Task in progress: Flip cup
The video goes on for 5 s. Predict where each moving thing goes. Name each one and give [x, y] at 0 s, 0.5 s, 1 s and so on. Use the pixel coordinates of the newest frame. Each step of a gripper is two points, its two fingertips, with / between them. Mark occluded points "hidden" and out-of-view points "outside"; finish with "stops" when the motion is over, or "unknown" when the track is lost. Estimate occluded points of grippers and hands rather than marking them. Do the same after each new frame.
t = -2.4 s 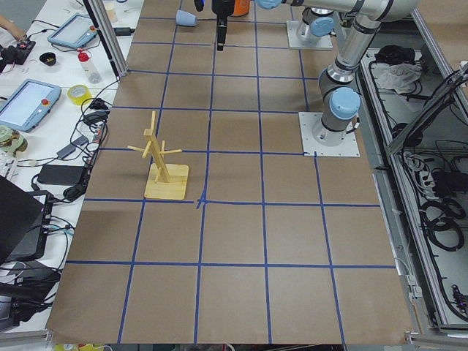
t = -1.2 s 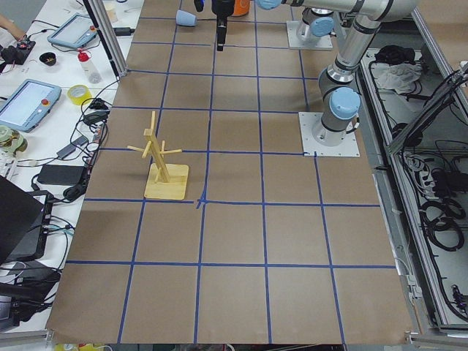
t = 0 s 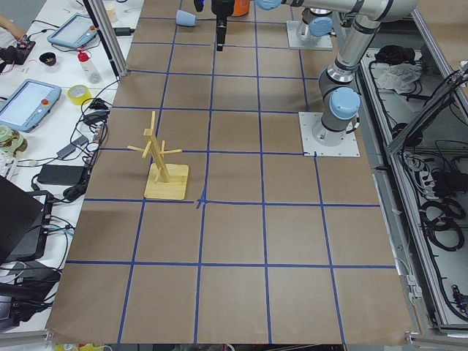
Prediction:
light blue cup: [186, 18] [186, 18] [186, 18] [186, 18] [186, 18] [185, 19] [182, 19] [179, 20] [184, 44] [189, 64] [193, 71]
robot's right gripper: outside outside [187, 15]/[192, 6] [184, 19]/[190, 10] [184, 23]/[190, 14] [182, 24]/[188, 15] [181, 22]/[185, 14] [178, 26]/[177, 17] [187, 50]/[177, 42] [196, 69]/[183, 64] [201, 76]/[187, 74]

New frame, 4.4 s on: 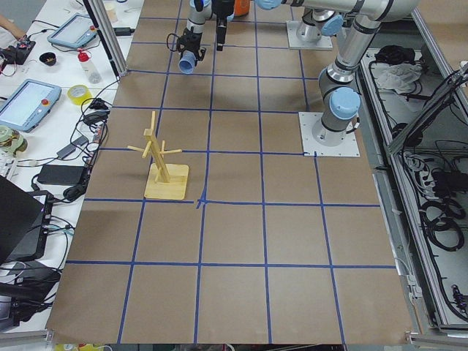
light blue cup: [188, 62] [192, 69] [196, 75] [201, 79] [202, 80] stops
robot's left gripper: [219, 51]/[219, 36] [219, 51]/[219, 36] [219, 51]/[219, 36] [220, 52]/[219, 37] [220, 52]/[219, 37] [220, 52]/[220, 37] [220, 60]/[221, 43] [209, 72]/[210, 53] [205, 79]/[205, 59] [207, 82]/[206, 63] [206, 87]/[204, 69]
robot's right gripper: [194, 65]/[181, 59] [199, 74]/[185, 72] [206, 80]/[192, 79] [207, 81]/[194, 80] [209, 79]/[192, 78] [202, 68]/[186, 63] [197, 31]/[189, 21] [204, 5]/outside outside stops

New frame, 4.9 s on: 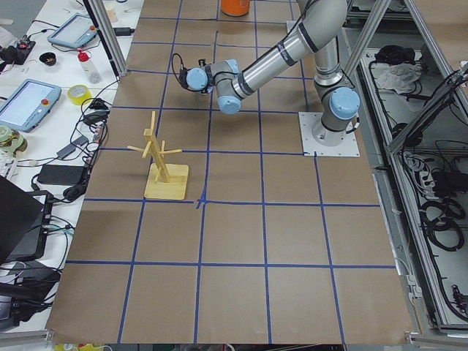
light blue cup: [203, 83] hidden hidden hidden hidden hidden [187, 89] [183, 111] [181, 115] [180, 119] [179, 121]
robot's left gripper: [206, 86]/[204, 68] [208, 89]/[204, 72] [207, 84]/[201, 68] [203, 79]/[199, 67] [200, 71]/[199, 70] [193, 65]/[193, 65] [185, 85]/[184, 84] [184, 104]/[185, 103] [183, 113]/[183, 112] [183, 116]/[184, 109] [184, 102]/[187, 89]

